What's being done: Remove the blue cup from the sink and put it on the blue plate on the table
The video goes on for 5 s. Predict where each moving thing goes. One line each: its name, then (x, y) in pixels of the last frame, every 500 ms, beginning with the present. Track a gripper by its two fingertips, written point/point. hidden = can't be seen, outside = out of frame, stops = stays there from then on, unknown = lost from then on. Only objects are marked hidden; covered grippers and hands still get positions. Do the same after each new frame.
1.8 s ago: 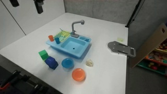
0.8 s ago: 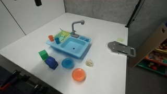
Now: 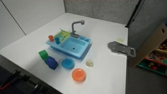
orange cup: (51, 38) (51, 38) (51, 38) (51, 38) (51, 38) (51, 38) (51, 38) (51, 38) (51, 38) (50, 38) (45, 38)
gripper: outside (57, 12)/(46, 10) (62, 21)/(52, 19) (62, 23)/(52, 21) (63, 26)/(53, 24) (62, 30)/(53, 28) (62, 34)/(53, 32) (62, 37)/(54, 34) (61, 39)/(54, 36) (61, 40)/(54, 37) (63, 40)/(56, 36)

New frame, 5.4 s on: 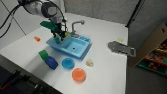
blue cup: (57, 40) (58, 40) (59, 40) (62, 41) (65, 43) (66, 46) (66, 50) (66, 54) (66, 56) (66, 57) (67, 59)
orange cup: (37, 39) (35, 37) (33, 36) stops
gripper: (62, 41)/(55, 38) (60, 43)/(55, 41) (60, 43)/(57, 41) (65, 42)/(61, 40) (68, 45)/(65, 43) (67, 50)/(64, 48) (64, 57)/(62, 54) (64, 58)/(61, 55) (65, 59)/(62, 56) (66, 60)/(64, 57) (67, 61)/(66, 58)

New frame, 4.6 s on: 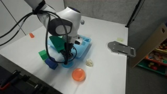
gripper: (66, 60)/(64, 57) (68, 61)/(66, 58) (67, 63)/(66, 60) (69, 65)/(66, 58) (69, 66)/(65, 58) (71, 62)/(66, 54) (73, 57)/(66, 49) (72, 56)/(64, 48) (72, 55)/(64, 48) (72, 45)/(63, 39) (65, 34)/(53, 29)

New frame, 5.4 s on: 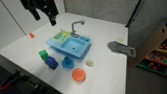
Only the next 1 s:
gripper: (54, 26)/(39, 21) (39, 13)/(21, 7) outside

